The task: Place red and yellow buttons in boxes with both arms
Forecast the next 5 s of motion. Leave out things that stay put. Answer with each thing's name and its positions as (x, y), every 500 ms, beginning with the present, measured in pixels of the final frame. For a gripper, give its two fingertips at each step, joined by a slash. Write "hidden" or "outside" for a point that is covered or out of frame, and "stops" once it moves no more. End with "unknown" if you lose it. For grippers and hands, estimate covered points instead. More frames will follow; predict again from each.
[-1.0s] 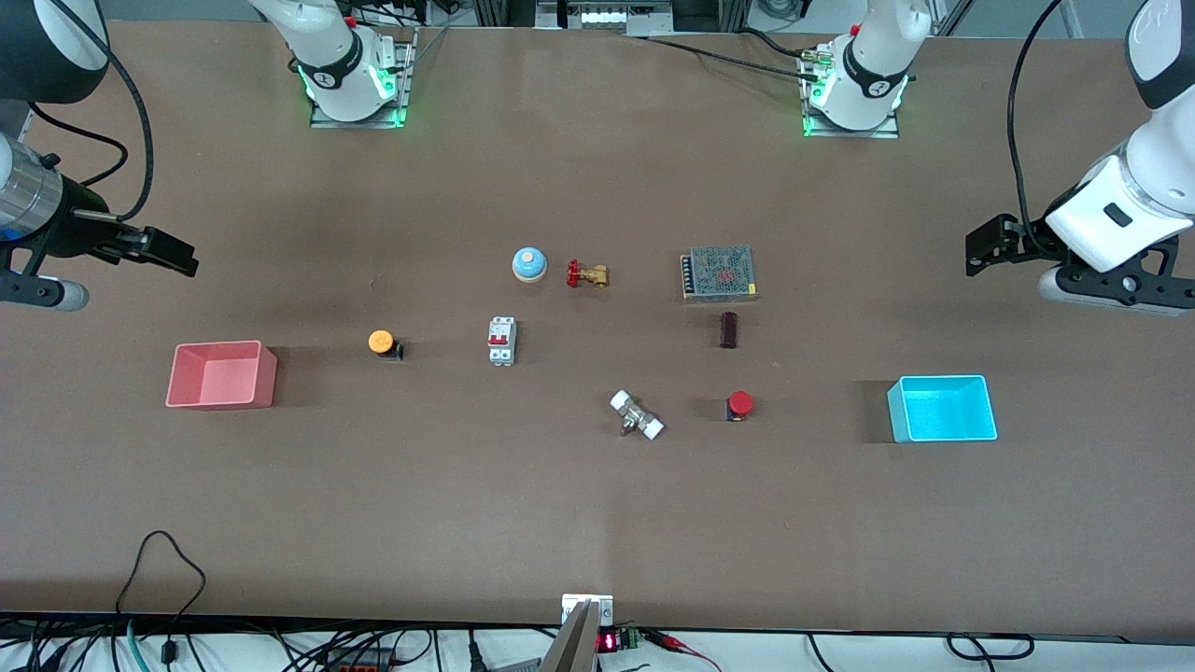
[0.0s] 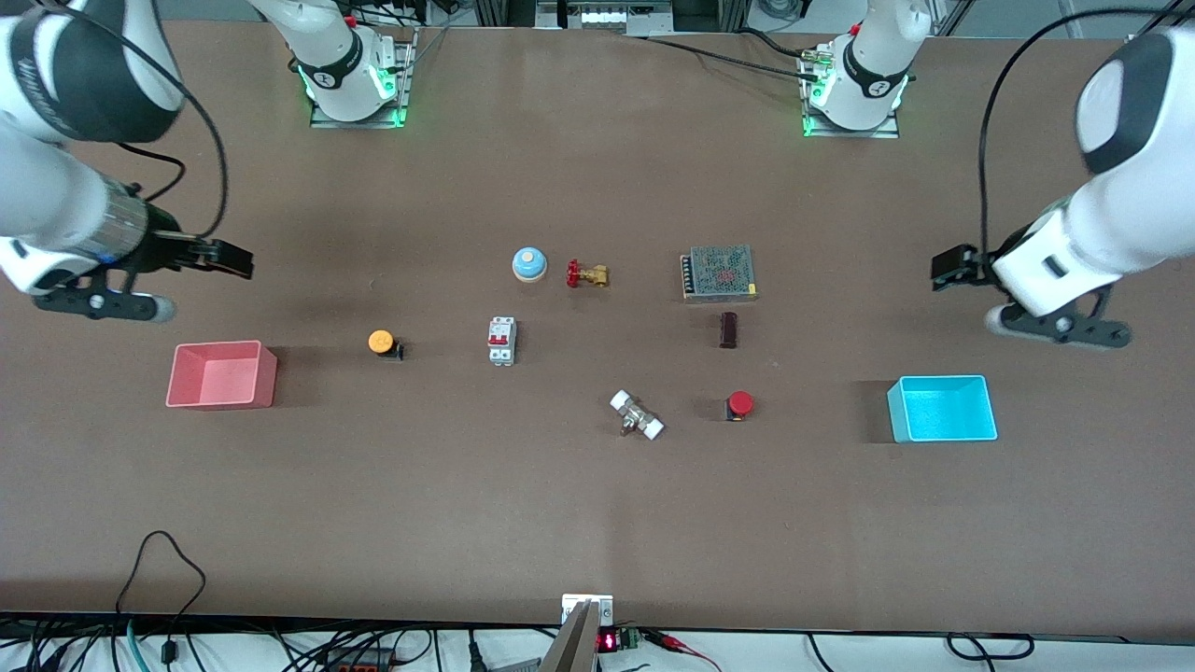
yellow button: (385, 345) (385, 345) (385, 345) (385, 345) (385, 345) (383, 347) (381, 349) (352, 355) (231, 358) (202, 360) (213, 371)
red button: (739, 405) (739, 405) hidden hidden hidden hidden hidden hidden (954, 403) (943, 400) (945, 396)
robot's left gripper: (935, 286)/(1003, 297) (809, 361)/(865, 370) (725, 406)/(777, 418) (708, 412)/(758, 423) (723, 414)/(755, 419) (729, 415)/(748, 418) (808, 423)/(831, 425) (926, 416)/(951, 418) (944, 410)/(967, 410) (931, 411)/(952, 411) (922, 412)/(966, 412)
robot's right gripper: (183, 265)/(247, 273) (275, 301)/(331, 306) (333, 327)/(384, 329) (352, 337)/(401, 338) (356, 339)/(404, 338) (365, 341)/(406, 341) (376, 342)/(398, 342) (348, 351)/(371, 352) (229, 354)/(254, 353) (200, 356)/(224, 355) (211, 368)/(235, 367)

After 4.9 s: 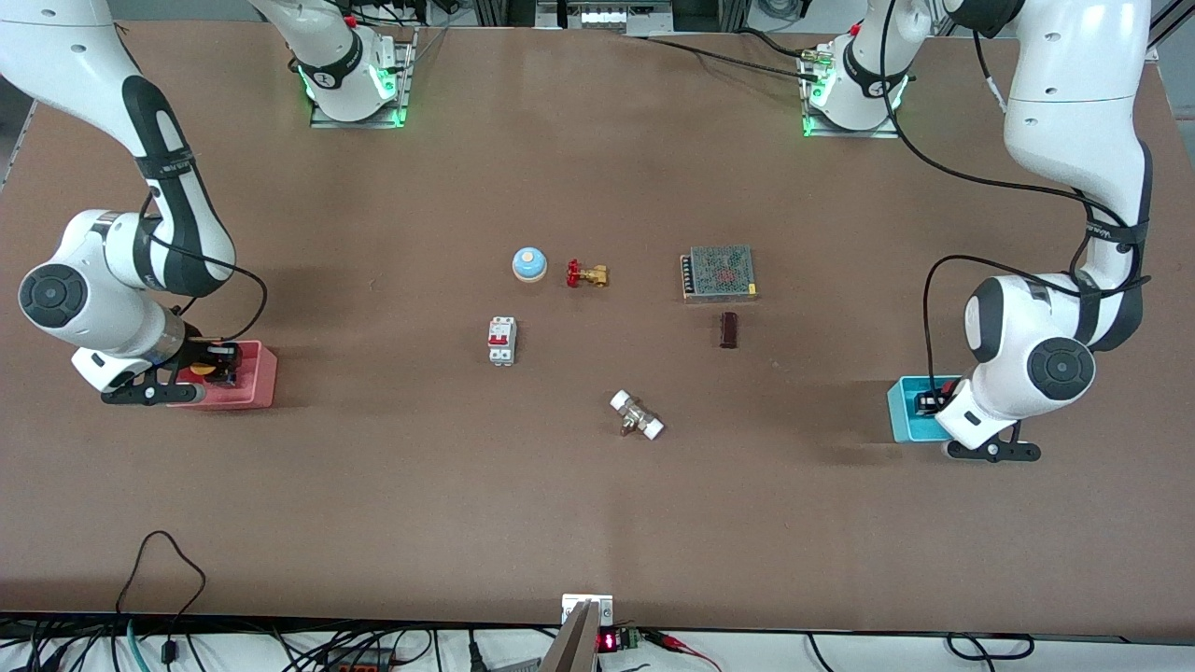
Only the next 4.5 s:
robot's left gripper: (924, 411)/(958, 412) (940, 401)/(999, 402) (973, 361)/(1047, 364) (972, 334)/(1048, 338) (983, 280)/(1058, 285) stops
robot's right gripper: (208, 366)/(232, 365) (214, 370)/(238, 369) (206, 369)/(245, 368) (191, 371)/(244, 369) (159, 341)/(220, 339) (122, 286)/(195, 281) (130, 271)/(204, 266) (164, 274)/(231, 268) stops

